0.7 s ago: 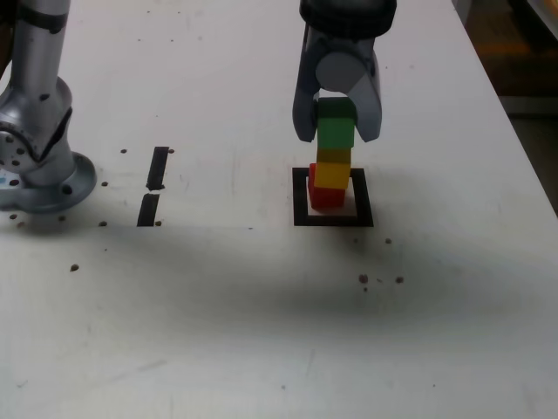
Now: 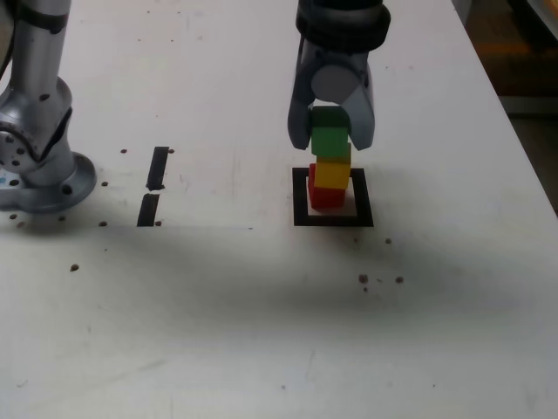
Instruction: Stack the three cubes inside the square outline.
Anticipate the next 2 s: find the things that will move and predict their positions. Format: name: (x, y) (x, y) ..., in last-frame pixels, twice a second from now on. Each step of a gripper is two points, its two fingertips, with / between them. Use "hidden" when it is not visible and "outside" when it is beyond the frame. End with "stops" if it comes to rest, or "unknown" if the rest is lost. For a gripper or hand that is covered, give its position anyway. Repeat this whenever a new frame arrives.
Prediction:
gripper: (349, 149)/(313, 143) (376, 155)/(317, 145) (383, 106)/(299, 98) (298, 86)/(217, 77) (260, 123)/(183, 109)

